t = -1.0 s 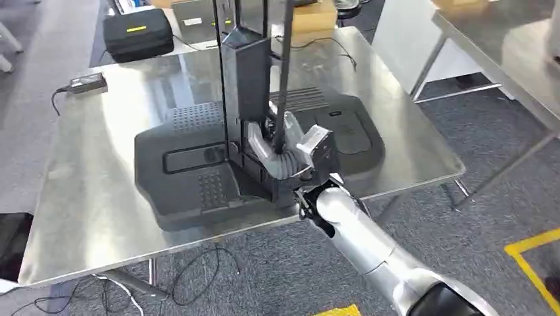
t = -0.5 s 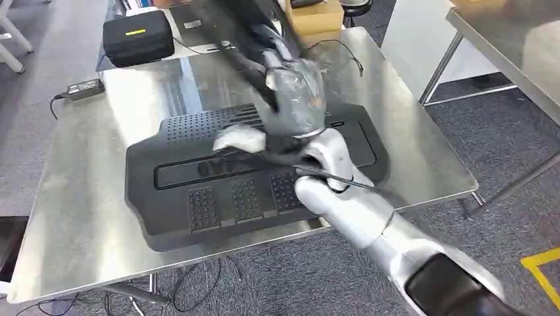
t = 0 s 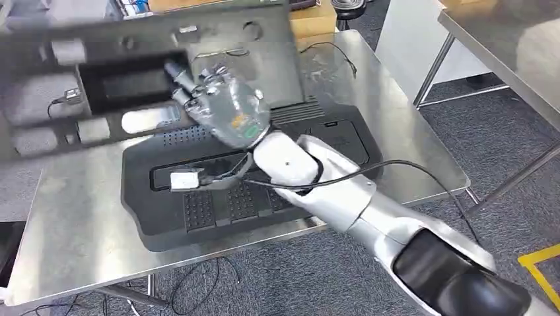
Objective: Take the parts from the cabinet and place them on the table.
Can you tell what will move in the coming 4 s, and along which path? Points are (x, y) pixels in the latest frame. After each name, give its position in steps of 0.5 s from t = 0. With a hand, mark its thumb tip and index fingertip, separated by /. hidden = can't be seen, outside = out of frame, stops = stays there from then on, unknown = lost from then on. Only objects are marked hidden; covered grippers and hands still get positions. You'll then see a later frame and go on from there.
long black plastic panel: (142, 80) (163, 189) (166, 192) (165, 191) (147, 130) (169, 155) (179, 181) (173, 179) (172, 179)
five-fingered robot hand: (180, 115)/(175, 93) (178, 191)/(174, 176) (188, 198)/(186, 185) (196, 203)/(181, 157) (199, 123)/(203, 69) (224, 85)/(231, 37) (263, 77)/(243, 24) (430, 103)/(387, 33) (534, 166)/(482, 64)

